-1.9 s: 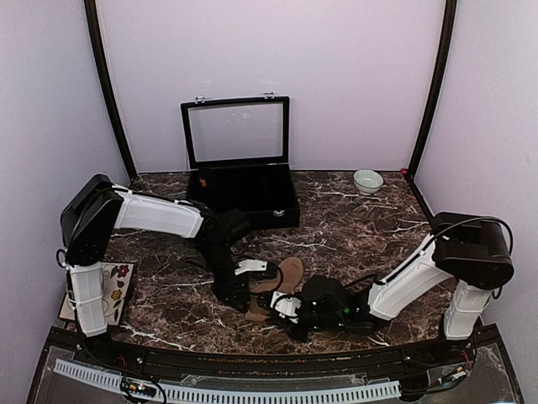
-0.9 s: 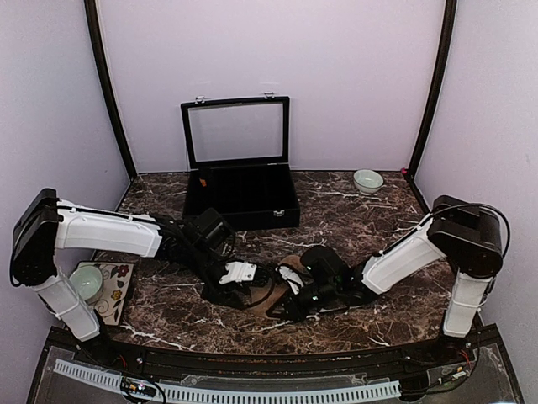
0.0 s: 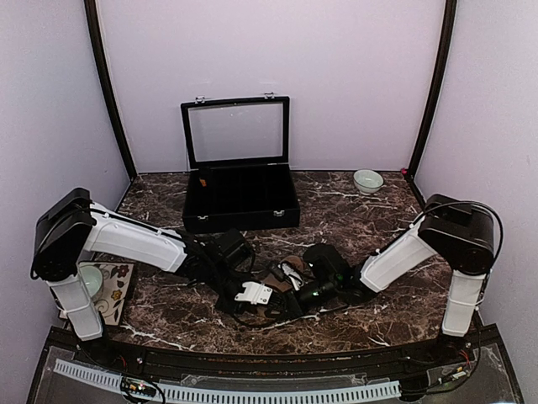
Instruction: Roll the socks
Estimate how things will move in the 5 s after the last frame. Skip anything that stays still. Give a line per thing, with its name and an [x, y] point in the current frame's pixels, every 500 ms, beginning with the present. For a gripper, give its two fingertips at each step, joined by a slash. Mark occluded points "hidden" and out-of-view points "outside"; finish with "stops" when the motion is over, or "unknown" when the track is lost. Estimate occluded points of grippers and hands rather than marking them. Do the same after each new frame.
left gripper: [249, 316]/[261, 313] [261, 311]/[266, 309] [261, 311]/[266, 309] [262, 312]/[266, 311] [256, 317]/[262, 315] [255, 320]/[260, 317] [241, 315]/[248, 312] [227, 309]/[236, 307] [238, 315]/[249, 315] [250, 318]/[260, 317] [262, 312]/[269, 309]
right gripper: [269, 315]/[272, 311] [285, 311]/[292, 302] [314, 283]/[334, 268] [297, 330]/[310, 317] [268, 326]/[274, 316] [269, 325]/[274, 316] [268, 320]/[273, 313] [267, 313]/[272, 308] [272, 308]/[276, 304] [276, 306]/[279, 302] [281, 304]/[284, 299]

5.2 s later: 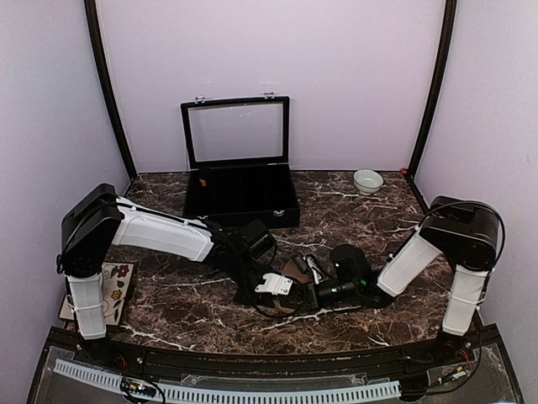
left gripper: [266, 307]/[273, 305] [271, 305]/[276, 303] [270, 309]/[274, 307] [267, 315]/[271, 313] [263, 318]/[268, 316] [263, 319]/[268, 317] [253, 324]/[258, 321] [228, 274]/[239, 269] [240, 297]/[250, 295] [257, 310]/[266, 308] [263, 308]/[271, 305]
right gripper: [284, 303]/[288, 298] [303, 294]/[308, 289] [307, 308]/[316, 300] [302, 326]/[314, 316] [274, 326]/[281, 317] [272, 323]/[277, 316] [271, 318]/[276, 311] [270, 313]/[274, 307] [274, 307]/[277, 303] [279, 302]/[282, 298] [281, 301]/[284, 296]

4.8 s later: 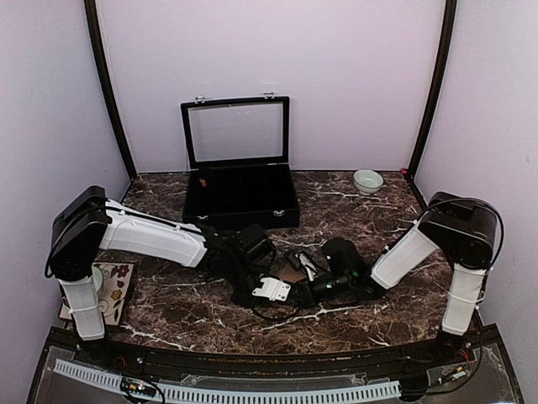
brown sock: [289, 284] [292, 282] [297, 280] [298, 279] [299, 279] [300, 278] [300, 282] [293, 293] [285, 305] [282, 309] [281, 309]
left gripper: [261, 308]/[269, 306] [267, 307]/[274, 304] [274, 305]/[280, 302] [277, 304]/[283, 302] [279, 304]/[284, 301] [281, 300]/[286, 298] [284, 300]/[288, 298] [275, 311]/[279, 309] [264, 323]/[268, 321] [260, 327]/[264, 326] [260, 327]/[264, 326]
right gripper: [280, 301]/[283, 297] [284, 299]/[287, 295] [295, 288]/[299, 283] [296, 276]/[300, 271] [308, 269]/[313, 264] [313, 286]/[320, 277] [310, 322]/[317, 308] [309, 327]/[318, 314] [307, 327]/[319, 315] [289, 334]/[298, 323] [271, 336]/[277, 325]

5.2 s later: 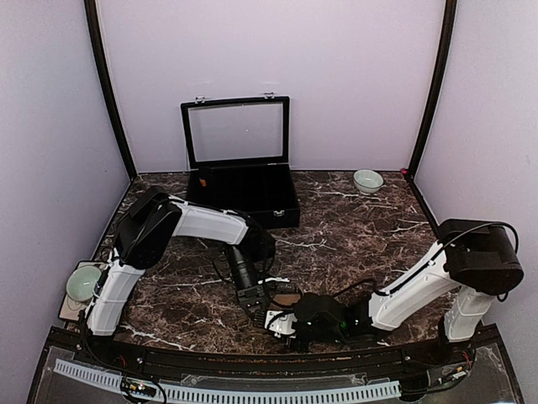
brown sock: [281, 310] [279, 310] [277, 310] [266, 293] [251, 266] [251, 267] [239, 267] [235, 258] [237, 250] [239, 263] [238, 277]
left gripper: [260, 327]/[264, 326] [244, 292]/[253, 289] [229, 257]/[241, 252] [222, 251]/[236, 246] [222, 264]/[235, 260] [218, 256]/[234, 254] [218, 258]/[229, 254] [218, 256]/[226, 252] [222, 253]/[230, 249] [230, 259]/[236, 256] [235, 269]/[240, 266]
right gripper: [266, 334]/[272, 325] [268, 330]/[273, 323] [270, 327]/[274, 321] [261, 296]/[265, 291] [246, 251]/[249, 247] [244, 252]/[247, 247] [240, 247]/[243, 243] [238, 242]/[240, 238] [243, 239]/[246, 234] [254, 247]/[259, 237] [250, 263]/[258, 248]

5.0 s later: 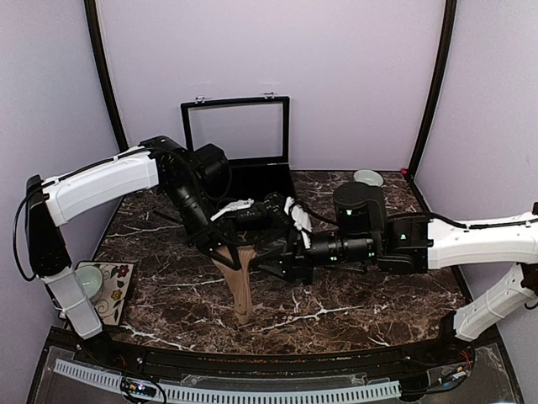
brown sock: [238, 279] [236, 279] [236, 275] [236, 270] [237, 265] [239, 261] [240, 262] [241, 265] stops
left gripper: [235, 270]/[240, 267] [230, 275]/[235, 272] [229, 274]/[234, 271] [230, 270]/[235, 267] [230, 266]/[236, 263] [227, 261]/[234, 257] [229, 260]/[235, 257] [233, 263]/[238, 260] [233, 263]/[239, 260] [232, 266]/[237, 263] [230, 267]/[236, 265]
right gripper: [250, 264]/[258, 249] [240, 265]/[247, 255] [238, 261]/[243, 254] [237, 256]/[242, 250] [237, 251]/[242, 245] [244, 250]/[249, 243] [256, 248]/[267, 235] [268, 246]/[289, 225] [251, 248]/[275, 224] [241, 247]/[258, 228] [244, 253]/[257, 231]

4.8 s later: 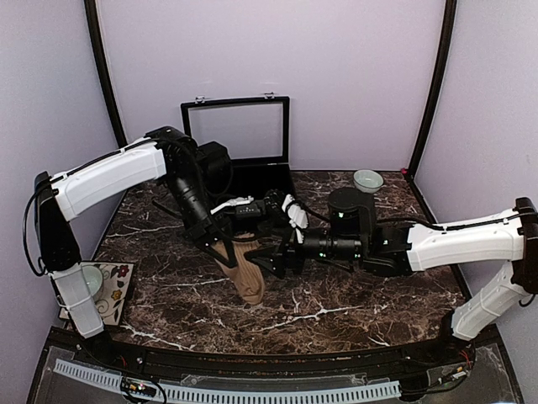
brown sock: [243, 268] [245, 263] [245, 258] [239, 253] [234, 248] [237, 235] [240, 251] [239, 264] [237, 270] [237, 268] [240, 260]
left gripper: [230, 268]/[236, 265] [230, 267]/[235, 263] [234, 254]/[239, 251] [231, 250]/[237, 247] [228, 246]/[235, 243] [226, 237]/[234, 233] [236, 252]/[242, 250] [236, 265]/[241, 262] [235, 270]/[240, 267] [234, 267]/[240, 264] [233, 261]/[240, 257]
right gripper: [244, 255]/[258, 229] [245, 249]/[253, 236] [245, 240]/[248, 235] [242, 240]/[246, 235] [240, 241]/[244, 236] [245, 233]/[249, 227] [254, 235]/[262, 222] [251, 249]/[255, 230] [244, 251]/[246, 237] [239, 245]/[242, 239] [249, 241]/[254, 235]

